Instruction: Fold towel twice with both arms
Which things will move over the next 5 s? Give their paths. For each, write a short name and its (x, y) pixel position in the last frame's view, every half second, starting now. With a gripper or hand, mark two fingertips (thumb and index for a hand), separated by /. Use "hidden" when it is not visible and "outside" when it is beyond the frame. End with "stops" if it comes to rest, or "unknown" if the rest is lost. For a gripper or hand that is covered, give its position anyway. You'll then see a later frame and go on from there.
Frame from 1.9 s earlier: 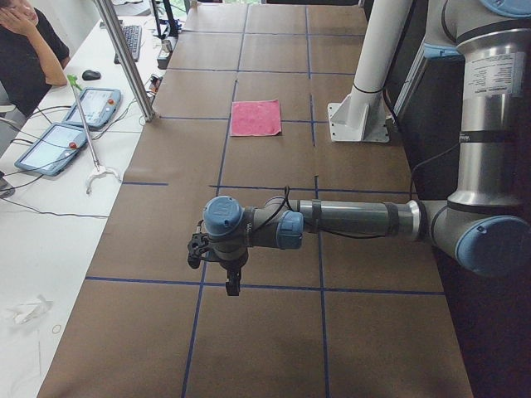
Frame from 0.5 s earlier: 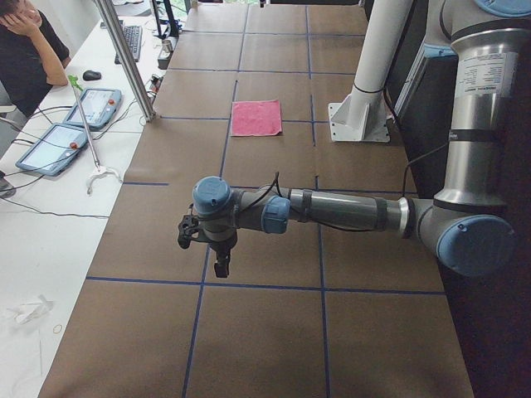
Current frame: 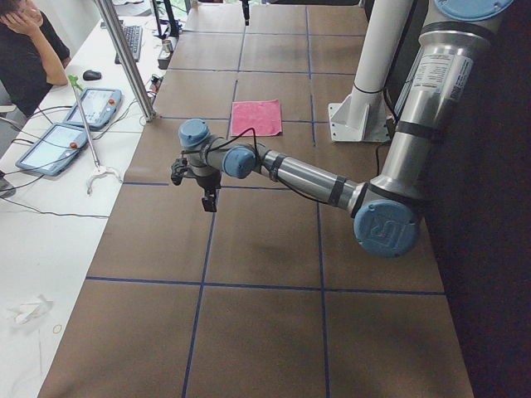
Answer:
robot's left gripper: (214, 213)/(218, 192) (229, 163)/(229, 145) (256, 131)/(250, 116) (276, 125)/(266, 113) (284, 128)/(273, 118) (284, 133)/(273, 123) (283, 137)/(272, 127) (283, 137)/(272, 127) (282, 136)/(274, 128) (281, 136)/(275, 131) (281, 135)/(277, 131)
robot's right gripper: (248, 25)/(246, 17) (243, 44)/(243, 37) (254, 66)/(259, 58) (268, 86)/(274, 76) (273, 97)/(278, 87) (270, 104)/(275, 94) stops

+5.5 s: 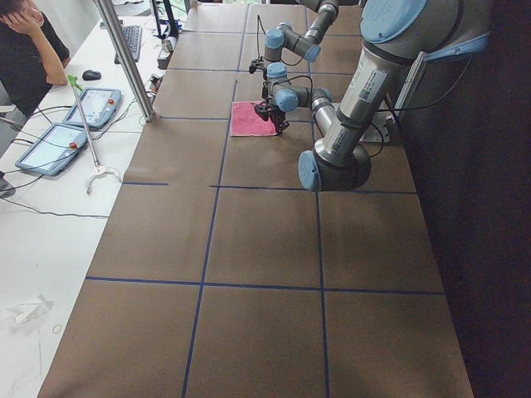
human hand on the left: (12, 15)/(2, 17) (12, 15)/(2, 17) (12, 14)/(6, 12) (12, 12)/(10, 7) (12, 11)/(14, 2) (15, 10)/(17, 2) (19, 10)/(20, 2) (23, 10)/(25, 2) (28, 9)/(31, 1) (34, 9)/(37, 2) (40, 10)/(44, 3)

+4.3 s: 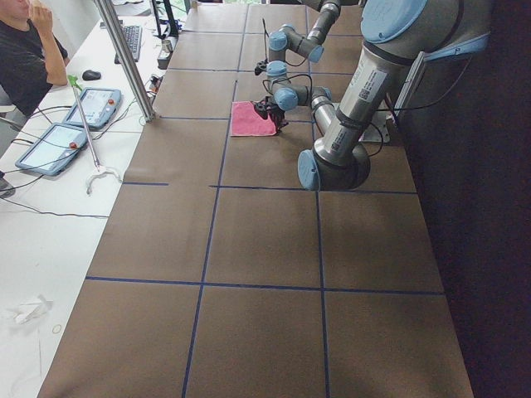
human hand on the left: (31, 8)/(34, 1) (37, 10)/(41, 2) (43, 11)/(48, 4) (49, 12)/(54, 5) (53, 11)/(56, 4) (56, 11)/(58, 4) (52, 10)/(55, 5) (48, 10)/(53, 7) (44, 30)/(49, 29) (40, 70)/(42, 74) (37, 106)/(35, 114)
robot's left gripper: (278, 132)/(278, 132) (278, 132)/(278, 132) (275, 128)/(275, 128) (268, 126)/(268, 126) (263, 125)/(263, 125) (262, 124)/(262, 124) (265, 121)/(265, 121) (268, 120)/(268, 119) stops
robot's right gripper: (275, 102)/(275, 102) (276, 102)/(276, 102) (274, 100)/(274, 100) (268, 96)/(268, 96) (264, 94)/(265, 94) (262, 93)/(262, 93) (263, 93)/(263, 93) (266, 90)/(267, 89) (268, 89)/(268, 89) (271, 89)/(271, 89) (274, 89)/(274, 89)

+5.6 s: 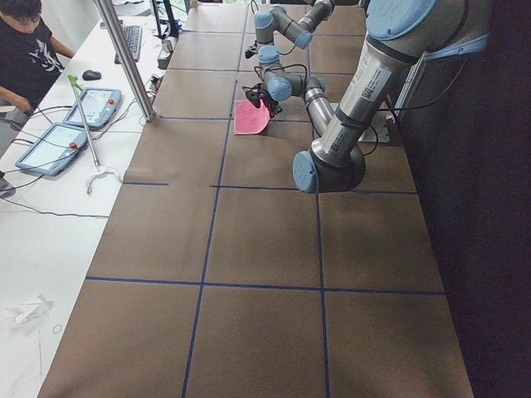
human hand on the left: (31, 104)/(30, 113) (33, 105)/(32, 113) (34, 106)/(33, 113) (36, 107)/(35, 114) (35, 106)/(33, 114) (21, 95)/(23, 101) (8, 84)/(14, 88) (29, 103)/(32, 112) (30, 102)/(33, 109) stops
human hand on the right: outside outside outside outside outside outside (48, 74)/(50, 80) (58, 69)/(59, 74) outside outside outside
robot's left gripper: (272, 118)/(272, 118) (267, 119)/(267, 119) (263, 120)/(263, 120) (259, 120)/(259, 120) (256, 118)/(256, 118) (250, 120)/(250, 120) (246, 123)/(245, 123) (244, 124)/(243, 123) (243, 126)/(236, 119) (242, 133)/(231, 120) (247, 139)/(239, 123)
robot's right gripper: (270, 88)/(270, 88) (265, 90)/(266, 89) (264, 90)/(264, 90) (260, 89)/(261, 89) (257, 91)/(257, 91) (253, 93)/(253, 92) (248, 94)/(248, 94) (246, 95)/(246, 95) (240, 93)/(244, 90) (225, 78)/(235, 70) (228, 62)/(235, 53)

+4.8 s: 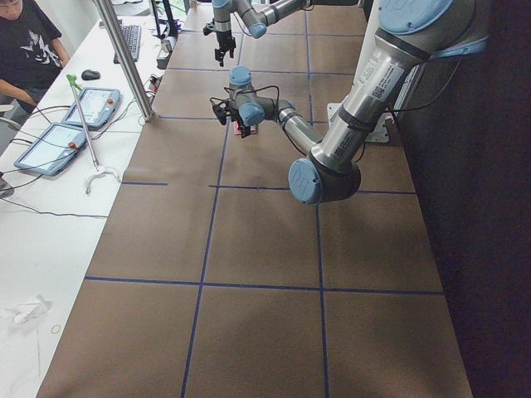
human hand on the left: (32, 99)/(36, 106) (31, 103)/(33, 110) (31, 106)/(31, 113) (30, 109)/(29, 115) (28, 110)/(28, 117) (38, 94)/(42, 99) (47, 81)/(53, 84) (39, 86)/(44, 90) (32, 91)/(36, 95) (27, 90)/(32, 95) (27, 89)/(33, 93)
human hand on the right: outside outside outside outside outside outside (51, 75)/(56, 80) (43, 83)/(49, 89) (36, 90)/(42, 97) stops
robot's left gripper: (244, 137)/(235, 123) (252, 138)/(245, 122) (258, 137)/(252, 123) (257, 137)/(254, 129) (255, 135)/(252, 128) (256, 135)/(253, 129) (257, 135)/(254, 130) (256, 132)/(256, 131) (254, 127)/(254, 126) (252, 115)/(252, 115) (250, 102)/(250, 102)
robot's right gripper: (224, 67)/(233, 59) (233, 58)/(240, 50) stops

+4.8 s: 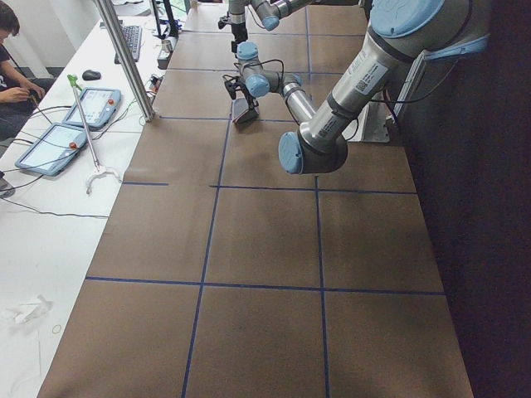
human hand on the left: (25, 90)/(30, 95) (30, 88)/(36, 92) (38, 86)/(44, 90) (45, 85)/(50, 88) (45, 85)/(50, 88) (41, 81)/(48, 84) (39, 78)/(47, 81) (41, 77)/(49, 80) (44, 77)/(52, 79) (44, 74)/(52, 77) (42, 69)/(50, 73)
human hand on the right: (36, 90)/(41, 98) (38, 86)/(44, 94) (41, 82)/(48, 88) (45, 78)/(52, 83) (48, 73)/(55, 78) (43, 73)/(50, 78) (39, 74)/(46, 78) (42, 74)/(49, 77) (45, 73)/(52, 76) (46, 70)/(52, 73) (44, 65)/(50, 69)
robot's left gripper: (251, 107)/(251, 107) (248, 98)/(248, 98) (250, 98)/(250, 98) (253, 96)/(253, 95) (253, 92)/(253, 92) (253, 92)/(253, 92) (254, 94)/(252, 84) (243, 99)/(242, 85) (216, 126)/(219, 110) (195, 178)/(204, 159) (204, 247)/(215, 223)
robot's right gripper: (238, 58)/(244, 50) (237, 57)/(244, 49) (239, 56)/(246, 48) (241, 54)/(247, 46) (244, 53)/(250, 45) (246, 53)/(252, 45) (246, 53)/(252, 45) (244, 50)/(250, 42) (240, 32)/(242, 24) (242, 11)/(241, 2) (255, 2)/outside

